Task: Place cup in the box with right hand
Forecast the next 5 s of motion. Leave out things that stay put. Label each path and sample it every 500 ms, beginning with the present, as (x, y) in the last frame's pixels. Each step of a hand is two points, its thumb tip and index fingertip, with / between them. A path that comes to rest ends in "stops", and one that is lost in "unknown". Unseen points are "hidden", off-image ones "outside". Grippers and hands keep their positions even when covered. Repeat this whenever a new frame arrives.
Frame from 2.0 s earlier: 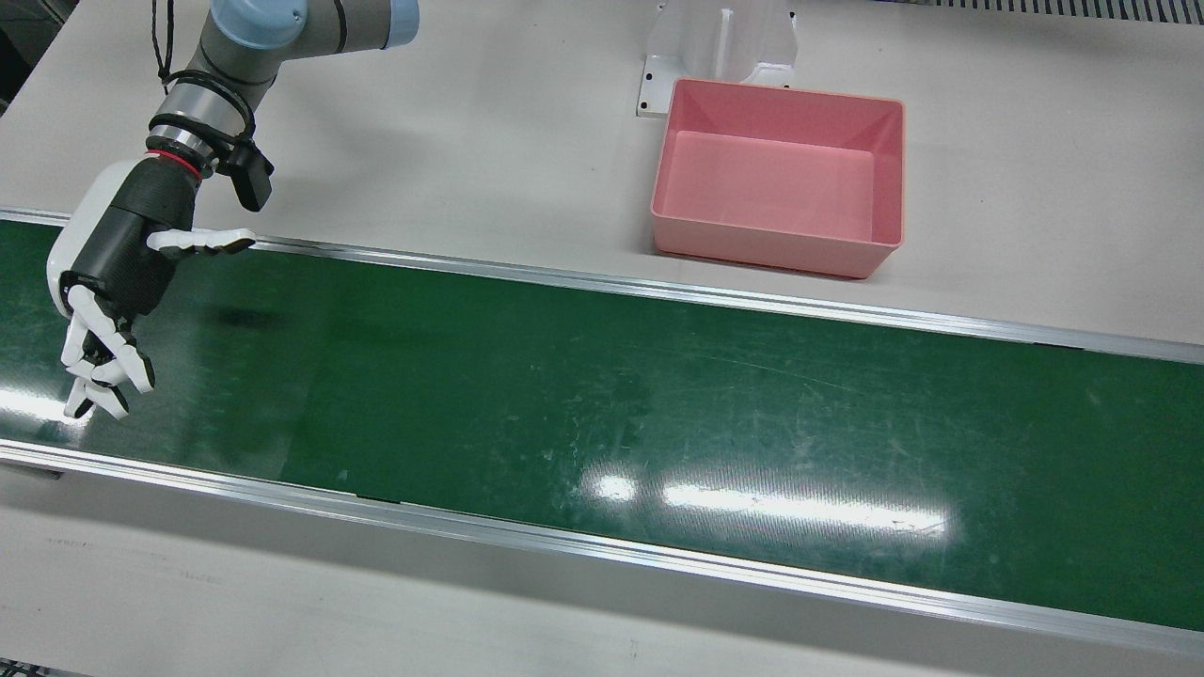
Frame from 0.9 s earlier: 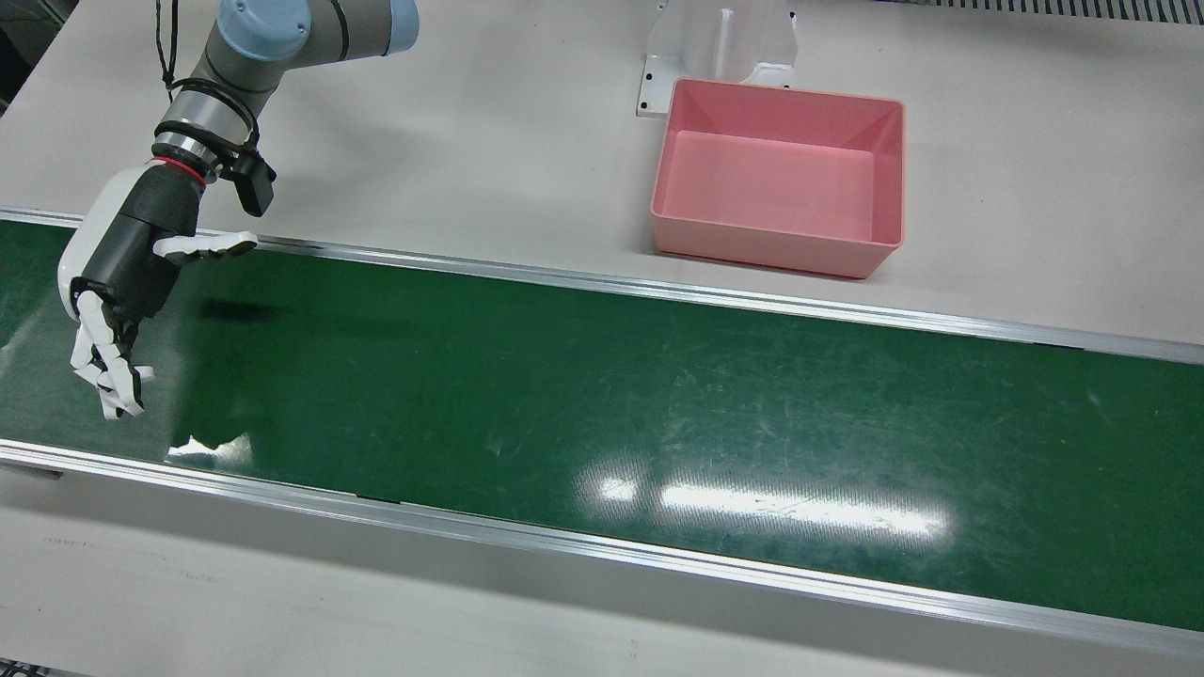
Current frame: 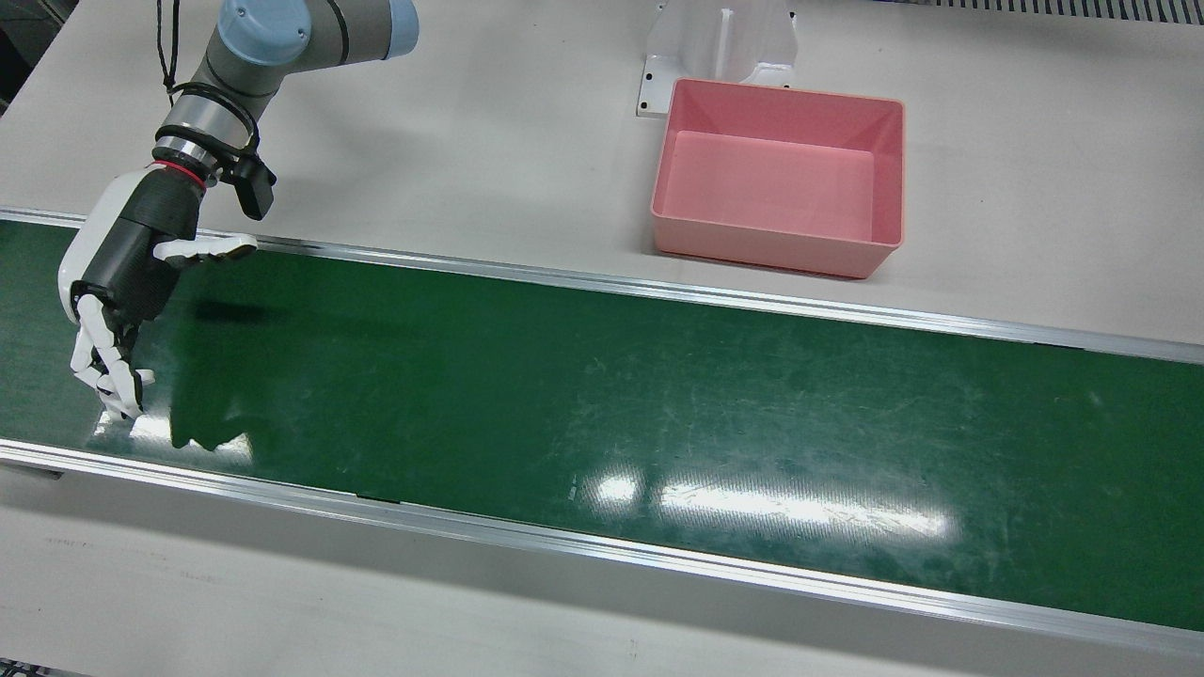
light blue plastic cup: hidden hidden hidden (1198, 482) (1162, 468) (1109, 457) (1044, 447) (979, 438) (916, 428) (853, 420) (790, 411)
white and black robot hand: (256, 243)/(139, 410) (249, 246)/(136, 406) (243, 250)/(133, 402) (237, 254)/(130, 399) (240, 261)/(131, 404) (242, 264)/(134, 407) (244, 265)/(139, 408) (246, 267)/(143, 410) (243, 270)/(140, 412) (238, 273)/(133, 414) (233, 277)/(126, 417)

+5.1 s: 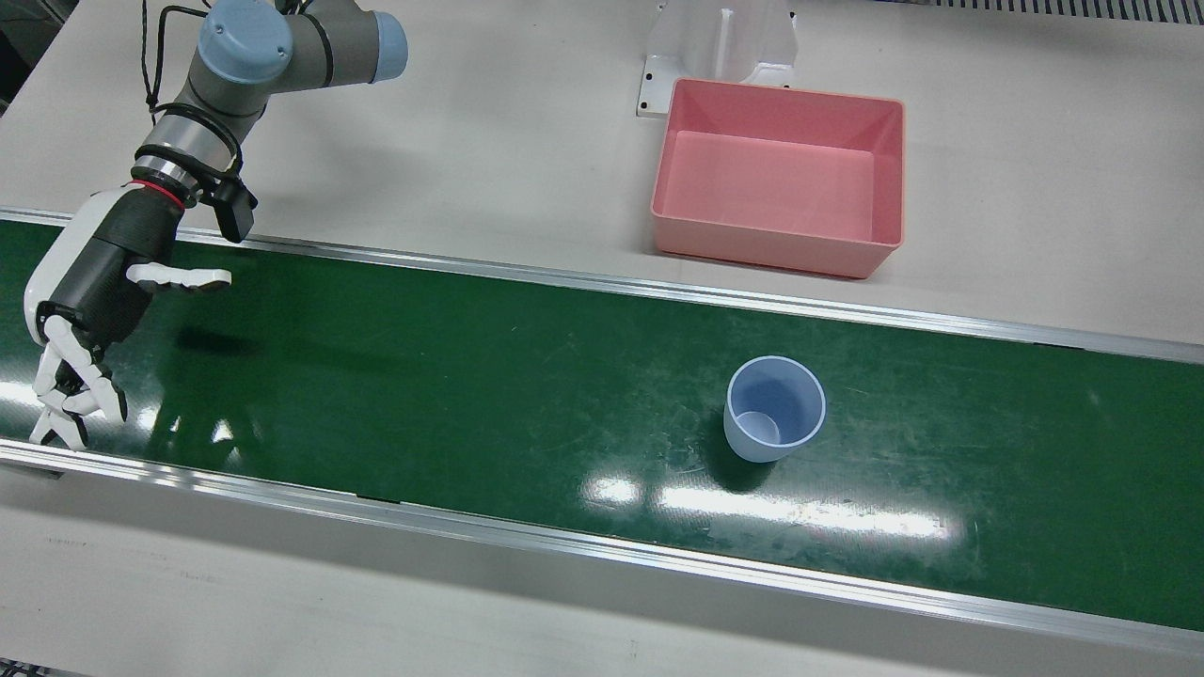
light blue plastic cup: (773, 408) (710, 399) (648, 391) (587, 383) (528, 375) (469, 368) (412, 360) (357, 354) (306, 347) (269, 339) (232, 331)
white and black robot hand: (231, 278)/(124, 418) (241, 284)/(147, 418) (254, 281)/(157, 418) (266, 278)/(167, 419) (276, 275)/(181, 416) (285, 273)/(196, 414) (292, 271)/(207, 411) (294, 271)/(211, 409) (294, 271)/(213, 407) (288, 270)/(208, 403) (281, 269)/(202, 398)

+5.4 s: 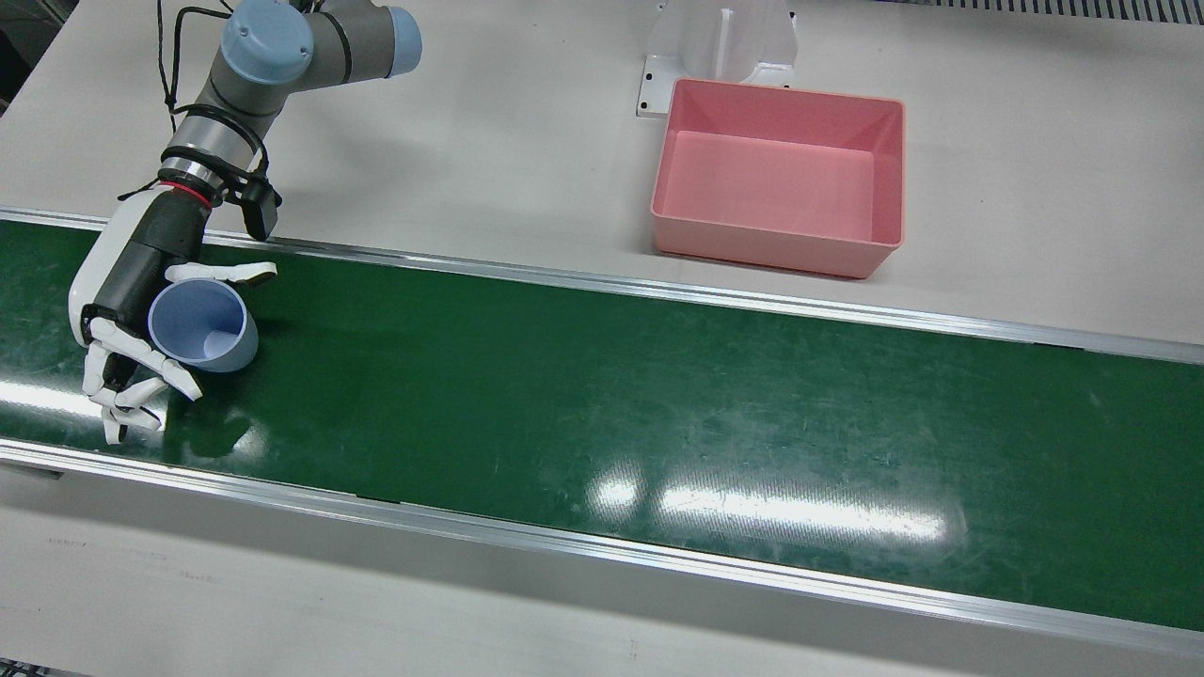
light blue plastic cup: (203, 325) (231, 252) (323, 161) (562, 37) (608, 56) (654, 75) (698, 97) (724, 137) (752, 170) (793, 177) (835, 183)
white and black robot hand: (277, 269)/(198, 395) (303, 201)/(229, 321) (389, 116)/(333, 222) (608, 1)/(597, 71) (645, 10)/(640, 98) (681, 20)/(683, 125) (713, 30)/(721, 148) (713, 41)/(722, 143) (686, 59)/(693, 149) (530, 105)/(525, 205) (374, 151)/(356, 261)

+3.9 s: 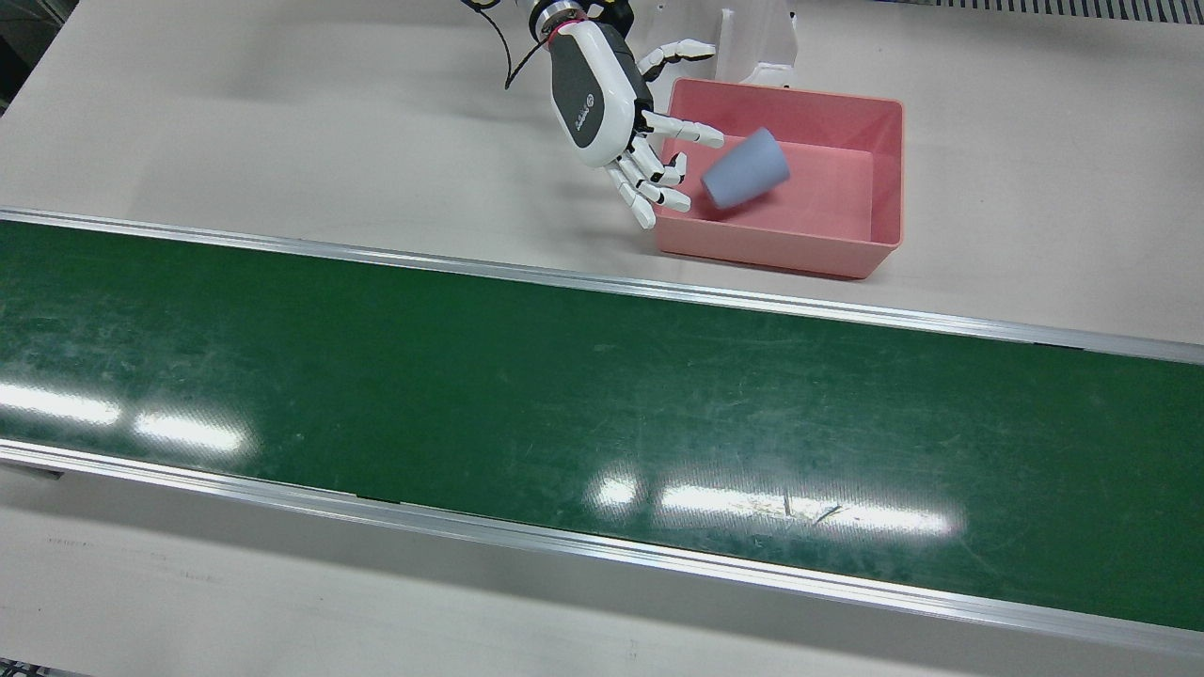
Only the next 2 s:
light blue plastic cup: (745, 169) (786, 176) (827, 182) (856, 186) (856, 186)
white and black robot hand: (713, 51)/(722, 139) (557, 97)/(554, 195) (401, 143)/(386, 251) (293, 175)/(269, 290) outside

